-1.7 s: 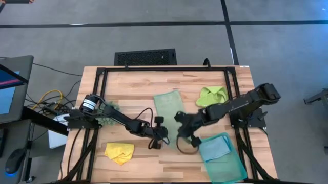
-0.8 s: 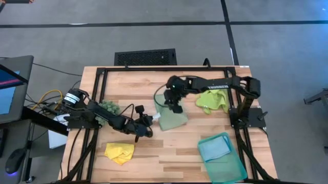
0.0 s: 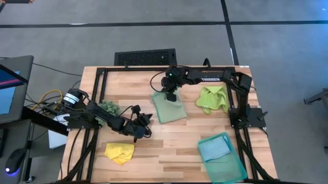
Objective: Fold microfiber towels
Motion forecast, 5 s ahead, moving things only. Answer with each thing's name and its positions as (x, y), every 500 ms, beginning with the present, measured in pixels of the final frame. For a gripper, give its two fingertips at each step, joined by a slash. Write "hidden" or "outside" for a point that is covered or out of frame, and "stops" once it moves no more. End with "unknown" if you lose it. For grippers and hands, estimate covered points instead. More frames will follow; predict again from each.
pale green microfiber towel: (169, 106) (169, 106) (169, 106) (169, 106) (169, 106) (169, 106) (168, 106) (168, 106) (168, 106) (169, 107) (171, 120)
robot's left gripper: (152, 114)/(152, 114) (152, 114)/(152, 114) (152, 114)/(152, 114) (158, 116)/(158, 116) (161, 119)/(161, 119) (161, 119)/(161, 119) (149, 113)/(149, 113) stops
robot's right gripper: (163, 92)/(163, 92) (161, 91)/(161, 91) (166, 88)/(166, 84) (169, 110)/(167, 104) (172, 93)/(173, 91) (174, 93)/(174, 91) (167, 97)/(167, 95) (163, 93)/(163, 89) (169, 97)/(168, 91) (169, 103)/(169, 102) (186, 145)/(186, 144)

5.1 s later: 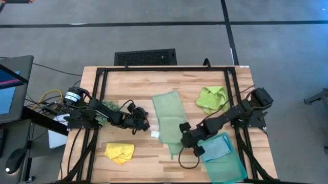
pale green microfiber towel: (172, 124) (172, 124) (172, 120) (161, 104) stops
robot's left gripper: (148, 113)/(148, 113) (156, 111)/(156, 111) (160, 106)/(160, 106) (158, 102)/(158, 102) (154, 105)/(154, 105) stops
robot's right gripper: (185, 144)/(184, 142) (186, 155)/(183, 152) (175, 129)/(175, 126) (173, 132)/(172, 129) (170, 125)/(170, 122) (172, 128)/(171, 125) (175, 125)/(174, 125) stops

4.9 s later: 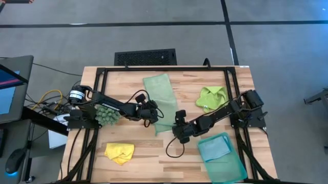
pale green microfiber towel: (162, 104) (164, 102) (168, 101) (175, 102) (173, 102) (160, 103) (148, 104) stops
robot's left gripper: (153, 105)/(153, 105) (152, 104)/(152, 104) (151, 104)/(151, 104) (158, 102)/(158, 102) (159, 93)/(159, 93) (144, 93)/(144, 93) (147, 95)/(147, 95) (146, 96)/(146, 96) stops
robot's right gripper: (175, 126)/(174, 123) (178, 123)/(178, 122) (188, 108)/(189, 108) (198, 104)/(198, 103) (197, 107)/(197, 107) (186, 121)/(186, 121) (182, 123)/(182, 121) (161, 130)/(161, 125) (161, 124)/(160, 122) (163, 123)/(163, 122) (165, 125)/(165, 124)

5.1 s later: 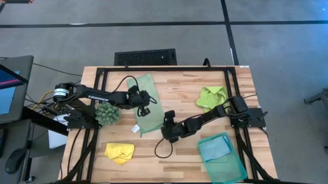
pale green microfiber towel: (146, 104) (150, 111) (150, 111) (150, 111) (150, 111) (150, 112) (151, 113) (151, 113) stops
robot's left gripper: (146, 99)/(146, 99) (146, 101)/(146, 101) (147, 102)/(147, 102) (145, 102)/(145, 102) (142, 97)/(142, 97) (146, 96)/(146, 96) (144, 97)/(144, 97) (146, 97)/(146, 97) (155, 99)/(155, 99) (159, 99)/(159, 99) (160, 98)/(160, 98)
robot's right gripper: (165, 128)/(165, 126) (169, 136)/(166, 131) (170, 136)/(169, 134) (169, 137)/(169, 136) (167, 138)/(167, 138) (164, 140)/(164, 139) (165, 141)/(165, 140) (166, 136)/(166, 135) (172, 137)/(172, 137) stops

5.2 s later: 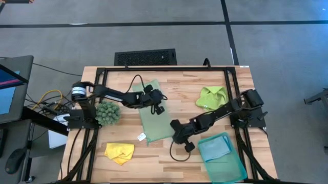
pale green microfiber towel: (153, 111) (153, 111) (154, 111) (154, 111) (154, 111) (154, 111) (155, 113) (156, 115) (161, 119) (168, 124) (170, 128)
robot's left gripper: (162, 98)/(162, 98) (148, 99)/(148, 99) (148, 97)/(148, 97) (148, 97)/(148, 97) (148, 97)/(148, 97) (148, 97)/(148, 97) (148, 97)/(148, 97) (152, 99)/(152, 99) (155, 103)/(155, 103) (164, 113)/(164, 113) (171, 123)/(171, 123)
robot's right gripper: (174, 140)/(174, 140) (166, 141)/(164, 137) (161, 137)/(159, 131) (162, 141)/(160, 136) (163, 140)/(161, 137) (163, 140)/(161, 136) (160, 140)/(159, 138) (164, 138)/(163, 137) (172, 147)/(171, 146) (177, 148)/(177, 148) (177, 144)/(176, 144)

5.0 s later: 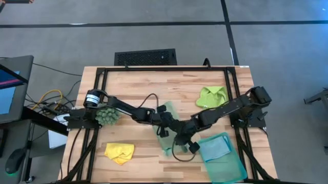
pale green microfiber towel: (170, 128) (169, 127) (165, 123) (165, 120) (164, 120) stops
robot's left gripper: (171, 123)/(171, 123) (152, 115)/(152, 115) (146, 121)/(146, 121) (146, 120)/(146, 120) (139, 116)/(139, 116) (139, 117)/(139, 117) (139, 117)/(139, 117) (139, 117)/(139, 117) (140, 117)/(140, 117) (140, 117)/(140, 118) (143, 118)/(143, 118)
robot's right gripper: (177, 144)/(176, 144) (174, 139)/(174, 139) (163, 113)/(163, 113) (157, 109)/(157, 108) (155, 108)/(155, 108) (154, 104)/(154, 103) (155, 105)/(154, 104) (159, 106)/(157, 100) (160, 111)/(159, 105) (161, 109)/(160, 108) (167, 106)/(167, 105)

